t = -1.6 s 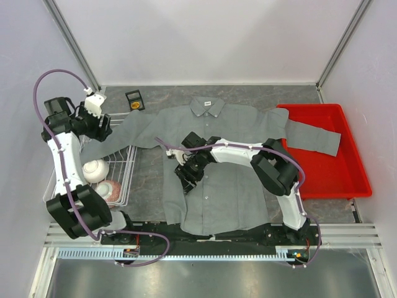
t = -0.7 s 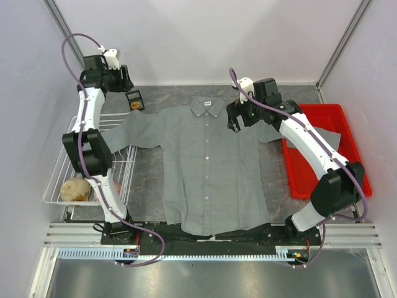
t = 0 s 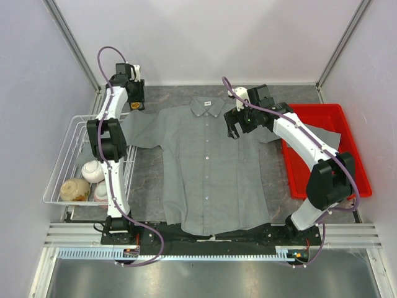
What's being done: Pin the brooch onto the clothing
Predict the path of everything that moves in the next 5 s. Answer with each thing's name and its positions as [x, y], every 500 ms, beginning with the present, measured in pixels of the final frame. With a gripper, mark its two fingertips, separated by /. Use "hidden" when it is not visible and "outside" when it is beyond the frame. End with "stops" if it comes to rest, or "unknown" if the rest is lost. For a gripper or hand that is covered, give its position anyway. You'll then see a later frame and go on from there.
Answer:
round brooch: [135, 105] [135, 105] [135, 105] [135, 105] [135, 105] [137, 105] [140, 104] [141, 102] [140, 100] [146, 98] [173, 109]
small black display box: [135, 101] [135, 101] [135, 101] [135, 101] [135, 101] [137, 101] [142, 101] stops
robot's left gripper: [135, 101]/[143, 101] [132, 104]/[140, 103] [131, 103]/[141, 103] [130, 104]/[140, 103] [133, 105]/[139, 105] [137, 104]/[139, 104] [145, 102]/[146, 103] [142, 101]/[143, 101] [140, 100]/[140, 100] [141, 96]/[141, 96] [173, 102]/[173, 102]
robot's right gripper: [229, 135]/[245, 125] [229, 136]/[245, 126] [230, 137]/[245, 127] [230, 138]/[245, 129] [230, 137]/[245, 127] [230, 136]/[245, 128] [230, 136]/[245, 128] [231, 136]/[246, 128] [231, 135]/[247, 126] [231, 134]/[247, 125] [224, 125]/[237, 112]

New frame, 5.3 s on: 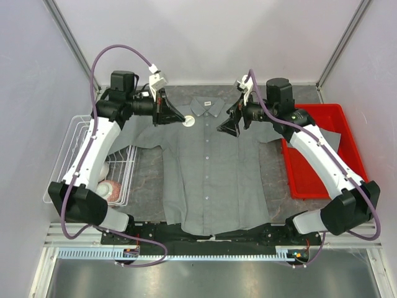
round brooch: [189, 121] [197, 135] [200, 135] [200, 134] stops
robot's left gripper: [185, 119]/[185, 119] [194, 133]/[194, 133] [197, 133]/[197, 133] [197, 132]/[197, 132] stops
robot's right gripper: [218, 128]/[226, 112] [206, 140]/[209, 125] [202, 143]/[204, 131] [200, 141]/[202, 131] [199, 137]/[201, 130] [199, 135]/[201, 130] [200, 132]/[201, 130] [201, 134]/[203, 130] [205, 140]/[208, 129] [199, 133]/[201, 127] [201, 130]/[201, 130]

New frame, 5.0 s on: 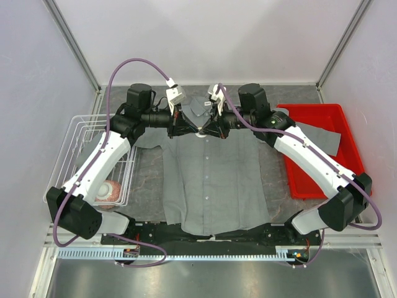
round brooch: [201, 132] [202, 133] [203, 133] [204, 133] [205, 134] [205, 137] [205, 138] [204, 137] [201, 126] [198, 117] [198, 116]
robot's left gripper: [198, 130]/[198, 130] [199, 131]/[199, 131] [201, 131]/[201, 131] [201, 130]/[201, 130] [201, 131]/[201, 131] [202, 134]/[202, 134] [202, 136]/[202, 136] [201, 138]/[201, 138] [185, 114]/[186, 118] [190, 120]/[190, 123] [192, 120]/[192, 122]
robot's right gripper: [201, 130]/[201, 130] [202, 131]/[202, 131] [204, 131]/[204, 130] [205, 131]/[205, 130] [209, 140]/[210, 131] [218, 138]/[220, 129] [212, 143]/[213, 134] [207, 142]/[207, 142] [205, 123]/[205, 123] [201, 118]/[201, 118] [201, 119]/[201, 119]

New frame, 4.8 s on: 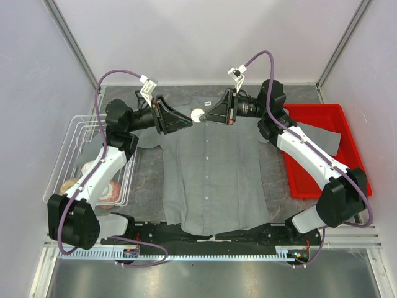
round brooch: [198, 115] [197, 117] [198, 119] [197, 122] [199, 126] [200, 129] [199, 128] [200, 127] [199, 129] [198, 136] [199, 140]
robot's left gripper: [192, 120]/[192, 122] [194, 121]/[194, 122] [195, 122]/[195, 122] [195, 125]/[195, 125] [196, 129]/[196, 129] [196, 130]/[196, 130] [196, 130]/[196, 130] [196, 128]/[196, 128] [195, 130]/[195, 130] [194, 138]/[194, 138] [195, 142]/[195, 142]
robot's right gripper: [201, 118]/[201, 118] [200, 121]/[200, 121] [199, 123]/[201, 119] [205, 122]/[208, 110] [196, 133]/[197, 123] [197, 128]/[197, 128] [200, 125]/[200, 125] [207, 119]/[207, 119] [208, 122]/[212, 110] [203, 137]/[204, 128] [199, 137]/[199, 137]

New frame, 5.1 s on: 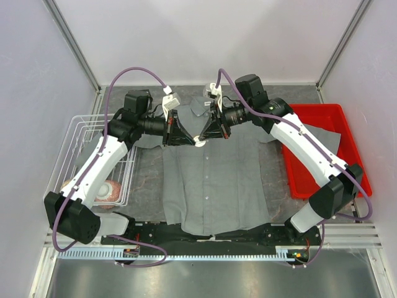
round brooch: [199, 141] [199, 140] [193, 137] [187, 134] [182, 132] [178, 140] [177, 149] [174, 154] [166, 146] stops
robot's left gripper: [195, 142]/[195, 142] [195, 140]/[196, 143] [196, 142]/[196, 142] [194, 137]/[194, 137] [182, 134]/[182, 134] [179, 140]/[179, 140] [179, 151]/[179, 151] [175, 154]/[175, 154] [166, 147]/[166, 147] stops
robot's right gripper: [199, 138]/[199, 138] [198, 137]/[198, 137] [198, 137]/[198, 137] [199, 135]/[201, 127] [199, 131]/[206, 125] [202, 145]/[208, 141] [213, 155]/[218, 152] [210, 148]/[216, 146] [181, 131]/[187, 129] stops

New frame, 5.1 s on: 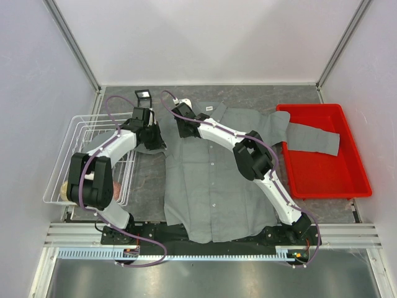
round brooch: [164, 146] [167, 143] [171, 137] [173, 137] [175, 136] [177, 136] hidden hidden hidden hidden hidden
robot's left gripper: [165, 146]/[165, 146] [168, 144]/[168, 144] [172, 139]/[172, 139] [174, 138]/[174, 138] [176, 137]/[176, 137] [178, 137]/[178, 137] [179, 136]/[179, 136] [177, 137]/[177, 137] [180, 137]/[180, 137] stops
robot's right gripper: [184, 134]/[186, 133] [185, 133]/[185, 133] [180, 129]/[180, 129] [181, 132]/[181, 132] stops

